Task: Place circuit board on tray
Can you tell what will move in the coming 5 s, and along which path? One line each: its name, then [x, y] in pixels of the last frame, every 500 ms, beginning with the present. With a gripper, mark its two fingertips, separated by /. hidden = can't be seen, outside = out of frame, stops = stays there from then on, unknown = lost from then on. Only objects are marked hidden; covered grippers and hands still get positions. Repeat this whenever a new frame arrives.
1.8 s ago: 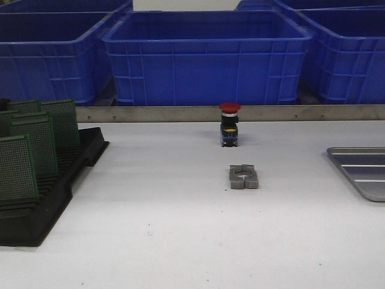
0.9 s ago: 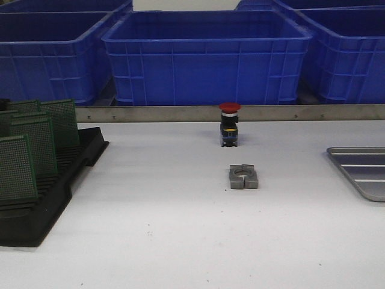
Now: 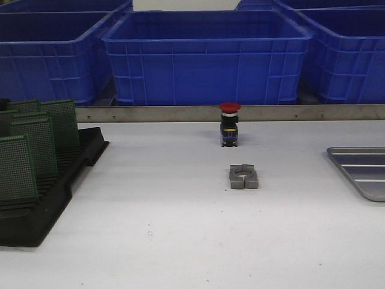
green perforated circuit board: [34, 148] [34, 148] [34, 148] [34, 148] [32, 148] [57, 122] [143, 106] [212, 93] [224, 85] [231, 80] [231, 80]
robot's left gripper: outside [7, 50]/[12, 57] [42, 103]/[38, 113] [63, 127]/[53, 139] [63, 140]/[62, 141] [84, 108]/[84, 109] [177, 76]/[177, 76] [233, 72]/[233, 72] [244, 60]/[244, 60] [247, 56]/[247, 56] [247, 56]/[247, 56]
robot's right gripper: outside outside outside outside outside outside outside outside outside outside [264, 88]/[281, 78]

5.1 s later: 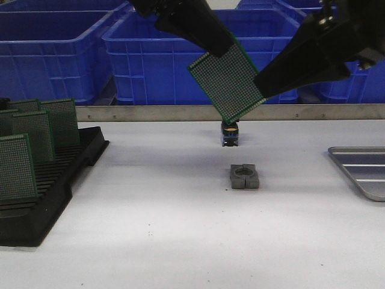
green perforated circuit board: [231, 80] [231, 79] [302, 96] [362, 119] [378, 163] [381, 172] stops
green perforated circuit board: [33, 138] [33, 138] [33, 138] [33, 138] [33, 138] [33, 138] [33, 138] [33, 138] [63, 109] [102, 90] [155, 88]
robot's left gripper: [247, 56]/[247, 56] [247, 56]/[247, 56] [249, 50]/[247, 59] [249, 50]/[247, 59] [242, 51]/[240, 59] [110, 86]/[102, 99] [58, 101]/[48, 115] [63, 136]/[54, 150] [70, 128]/[69, 128] [142, 93]/[142, 93] [225, 89]/[225, 89]
robot's right gripper: [249, 95]/[264, 85] [234, 107]/[237, 105] [249, 124]/[250, 124] outside outside outside outside outside outside [354, 114]/outside [246, 119]/[259, 107]

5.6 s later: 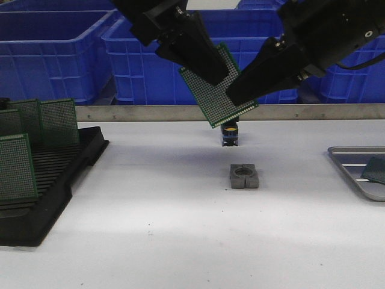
green perforated circuit board: [218, 85] [243, 106] [367, 108] [373, 141] [380, 174] stops
robot's left gripper: [244, 87]/[244, 87] [247, 80]/[245, 89] [246, 79]/[244, 90] [246, 79]/[244, 90] [227, 76]/[227, 78] [124, 22]/[124, 22] outside outside outside outside outside
robot's right gripper: [222, 105]/[225, 104] [245, 123]/[245, 123] outside outside outside outside outside outside outside stops

